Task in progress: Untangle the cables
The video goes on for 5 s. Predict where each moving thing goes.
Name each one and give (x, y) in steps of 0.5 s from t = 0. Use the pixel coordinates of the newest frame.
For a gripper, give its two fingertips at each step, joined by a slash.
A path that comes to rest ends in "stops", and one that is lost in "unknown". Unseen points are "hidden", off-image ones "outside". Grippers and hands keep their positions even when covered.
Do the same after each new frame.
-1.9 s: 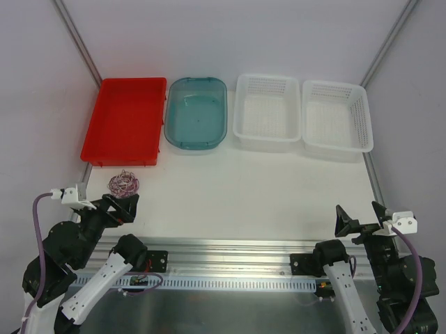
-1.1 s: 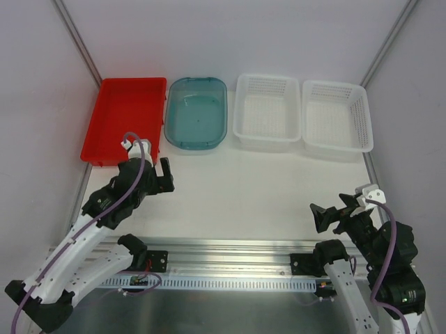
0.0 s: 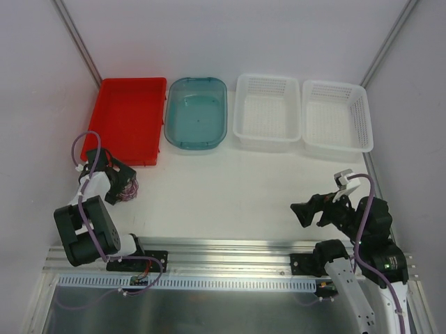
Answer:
dark brown cable: (125, 188) (141, 186) (196, 191) (233, 203) (234, 203) (234, 203) (234, 201) (235, 191) (252, 177) (270, 169) (327, 168)
dark brown cable: (125, 188) (141, 186) (196, 191) (233, 204) (233, 204) (233, 203) (233, 203) (225, 194) (212, 193) (203, 194) (197, 190)
white cable: (125, 188) (141, 186) (195, 193) (231, 204) (232, 205) (232, 205) (232, 203) (223, 195) (210, 194) (199, 196) (189, 192)
pink cable: (126, 189) (143, 188) (195, 195) (231, 206) (232, 207) (232, 207) (231, 205) (222, 198) (208, 196) (197, 197) (187, 192)
purple cable: (126, 189) (142, 187) (195, 194) (231, 206) (232, 207) (232, 207) (231, 205) (222, 198) (210, 198) (199, 200) (189, 196)
robot's left gripper: (120, 197)/(133, 177) (140, 187)/(142, 185) (195, 195)/(198, 195) (222, 199)/(236, 203) (215, 203)/(230, 206) (222, 209)/(231, 211) (226, 210)/(228, 210) (219, 207)/(220, 207) (193, 193)/(194, 192) (180, 195)/(181, 195) (168, 194)/(169, 194)
robot's right gripper: (292, 204)/(313, 197) (290, 207)/(311, 199) (277, 203)/(294, 198) (264, 206)/(280, 202) (255, 202)/(268, 201) (250, 195)/(258, 195) (243, 199)/(247, 199) (254, 192)/(254, 192) (302, 157)/(302, 157) (326, 152)/(326, 152) (368, 149)/(368, 149)

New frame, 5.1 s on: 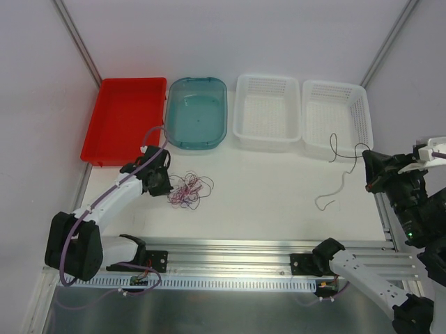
dark brown cable: (342, 168) (304, 143) (329, 103) (341, 100) (332, 114) (327, 128) stops
dark brown cable: (195, 189) (195, 189) (195, 189) (195, 189) (195, 189) (195, 189) (196, 189) (199, 189) (205, 196) (208, 199) (210, 198)
white cable: (187, 191) (187, 191) (187, 191) (187, 191) (187, 191) (187, 191) (188, 191) (192, 192) (200, 198) (204, 202) (205, 201)
pink cable: (185, 191) (185, 191) (185, 191) (185, 191) (185, 191) (185, 191) (187, 191) (192, 193) (200, 199) (204, 202) (205, 202)
purple cable: (187, 195) (187, 195) (187, 195) (187, 195) (187, 195) (187, 195) (188, 195) (192, 196) (201, 202) (205, 205) (207, 205)
robot's left gripper: (168, 192)/(169, 192) (157, 178)/(181, 177) (148, 181)/(173, 183) (148, 180)/(173, 181) (149, 180)/(174, 181) (151, 180)/(175, 182) (159, 186)/(182, 186) (171, 199)/(189, 193) (195, 209)/(200, 208) (198, 209)/(203, 208) (200, 210)/(205, 210)
robot's right gripper: (366, 149)/(366, 149) (333, 134)/(333, 134) (350, 71)/(350, 71) (373, 57)/(373, 57) (343, 95)/(353, 97) (320, 96)/(346, 100) (253, 161)/(274, 157) (223, 186)/(243, 183) (214, 186)/(233, 185) (210, 192)/(219, 192) (209, 193)/(215, 193)

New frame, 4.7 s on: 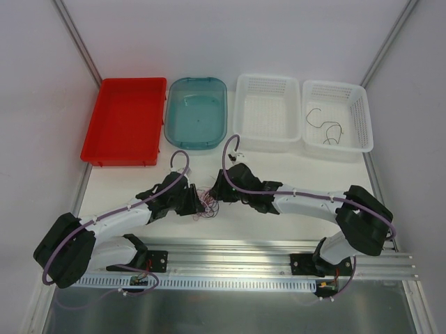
dark brown cable: (208, 200) (210, 197) (216, 191) (247, 179) (275, 183) (262, 211) (262, 211) (262, 211) (262, 211) (263, 210) (274, 205)
white cable: (205, 202) (206, 201) (206, 199) (199, 194) (186, 191) (181, 190) stops
pink cable: (204, 202) (205, 201) (207, 199) (212, 195) (217, 196) (215, 205) stops
purple cable: (206, 205) (207, 204) (207, 203) (199, 198) (186, 194) (181, 194) (179, 198) stops
robot's left gripper: (199, 210)/(204, 209) (200, 210)/(205, 209) (198, 208)/(201, 207) (190, 205)/(191, 205) (174, 200)/(174, 199) (169, 191)/(181, 188) (193, 199)/(211, 202) (227, 215)/(239, 228) (239, 222)/(247, 233) (244, 225)/(245, 226) (235, 222)/(235, 223)
robot's right gripper: (210, 193)/(217, 193) (211, 194)/(213, 194) (222, 183)/(222, 183) (273, 159)/(273, 159) (289, 178)/(289, 178) (274, 195)/(287, 193) (276, 200)/(289, 200) (275, 199)/(285, 202) (276, 199)/(283, 202) (276, 199)/(281, 201) (284, 199)/(284, 199)

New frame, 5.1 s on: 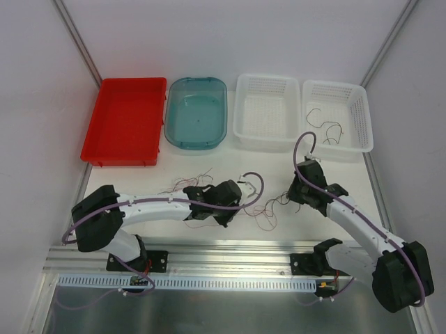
dark brown cable: (278, 202) (305, 180) (288, 192) (279, 201) (279, 203) (276, 201) (304, 154) (331, 122) (344, 114) (338, 122) (337, 124)
pink cable: (215, 202) (187, 191) stops
robot's left gripper: (231, 218)/(232, 219) (188, 193)/(189, 193) (187, 187)/(188, 187) (178, 171)/(191, 173) (153, 159)/(178, 162) (146, 160)/(172, 162) (146, 160)/(172, 162) (146, 161)/(172, 163) (148, 162)/(173, 165) (152, 164)/(177, 168) (159, 179)/(183, 179)
robot's right gripper: (288, 194)/(288, 194) (324, 160)/(324, 160) (306, 157)/(306, 157) (282, 188)/(286, 188) (276, 193)/(289, 194) (277, 198)/(281, 198) (299, 156)/(299, 156) (353, 98)/(353, 98) (350, 94)/(357, 97) (320, 113)/(344, 121) (262, 176)/(284, 176)

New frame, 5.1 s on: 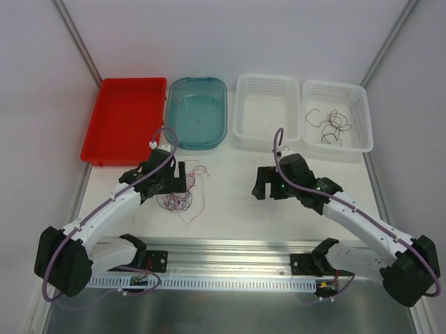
white cable: (178, 197) (195, 205) (227, 207) (226, 206) (224, 206) (224, 206) (216, 199) (189, 171) (161, 139) (148, 122) (133, 114)
pink cable: (187, 189) (203, 196) (236, 200) (235, 198) (235, 196) (235, 197) (238, 198) (247, 193) (262, 187) stops
purple cable: (178, 197) (195, 207) (227, 209) (228, 208) (228, 207) (228, 207) (232, 206) (250, 201) (268, 198) stops
robot's left gripper: (160, 187)/(184, 186) (187, 203)/(206, 203) (221, 198)/(241, 202) (203, 205)/(218, 211) (201, 209)/(211, 214) (211, 213)/(212, 213) (212, 206)/(212, 206) (187, 176)/(188, 176) (149, 145)/(150, 145) (139, 123)/(140, 123) (122, 105)/(124, 104)
robot's right gripper: (253, 191)/(275, 189) (247, 202)/(268, 198) (261, 196)/(284, 194) (249, 205)/(270, 200) (240, 209)/(260, 203) (232, 212)/(253, 204) (227, 209)/(241, 204) (260, 201)/(261, 201) (281, 199)/(282, 199) (267, 196)/(285, 196) (270, 201)/(292, 200)

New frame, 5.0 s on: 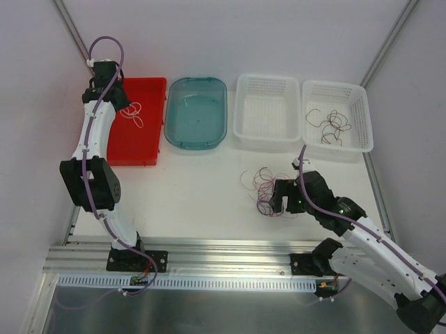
pink cable: (264, 189) (264, 189) (263, 191) (260, 197) (251, 198) (254, 198) (255, 198) (255, 198) (255, 198) (254, 196) (252, 193)
purple cable: (269, 200) (269, 200) (264, 200) (253, 200) (242, 199) (243, 198) stops
robot's left gripper: (121, 106)/(124, 104) (125, 130)/(147, 121) (182, 179)/(203, 180) (192, 200)/(212, 201) (195, 200)/(214, 201) (230, 198)/(246, 209) (244, 199)/(250, 204) (243, 200)/(247, 204) (242, 202)/(244, 204) (244, 201)/(244, 201) (245, 193)/(246, 194)
robot's right gripper: (270, 202)/(293, 200) (272, 202)/(294, 200) (268, 200)/(289, 200) (255, 209)/(268, 208) (238, 200)/(250, 198) (276, 189)/(290, 190) (280, 195)/(293, 197) (279, 196)/(293, 197) (279, 197)/(292, 198) (267, 198)/(281, 200) (257, 197)/(267, 200)

